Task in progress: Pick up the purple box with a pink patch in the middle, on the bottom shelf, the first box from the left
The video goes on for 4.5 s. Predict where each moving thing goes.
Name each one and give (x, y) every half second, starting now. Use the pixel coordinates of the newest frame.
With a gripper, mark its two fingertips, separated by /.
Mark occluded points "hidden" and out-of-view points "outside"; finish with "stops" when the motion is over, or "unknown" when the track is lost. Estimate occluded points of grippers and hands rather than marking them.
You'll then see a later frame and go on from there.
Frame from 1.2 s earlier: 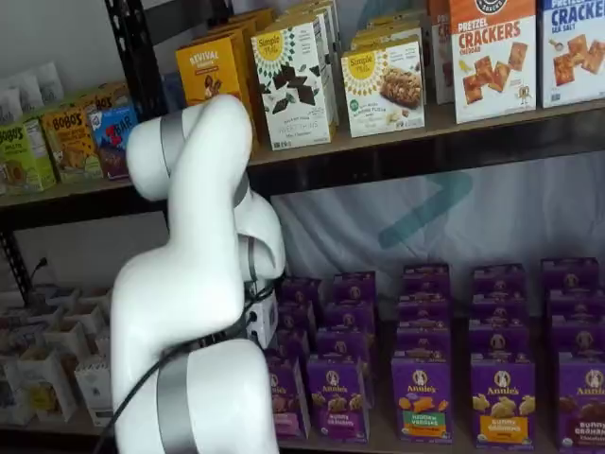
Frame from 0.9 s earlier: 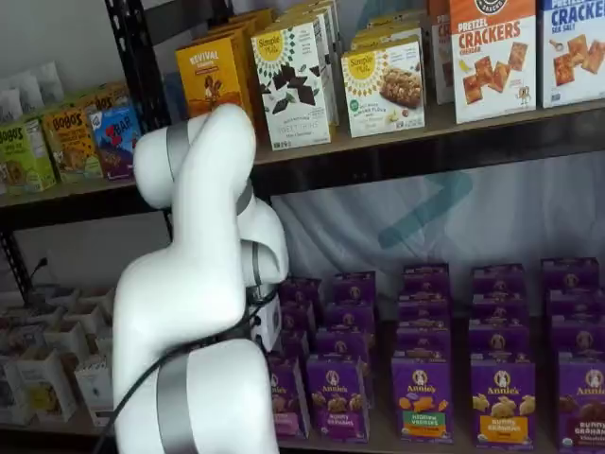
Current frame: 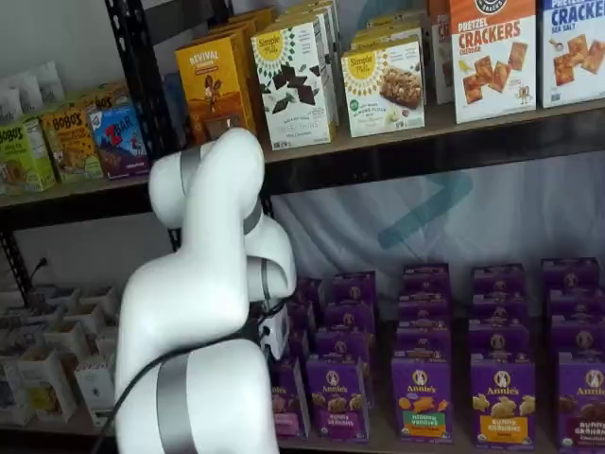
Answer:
purple box with pink patch: (282, 397) (282, 397) (282, 397) (282, 398) (282, 398) (282, 398) (281, 400) (280, 402) (274, 406) (269, 415)
gripper: (275, 382)/(285, 354) (278, 389)/(287, 362) (278, 393)/(287, 366) (280, 392)/(287, 372) (281, 391)/(287, 373) (282, 390)/(286, 378) (282, 389)/(285, 378) (282, 389)/(285, 379) (274, 392)/(278, 382) (270, 396)/(274, 385)

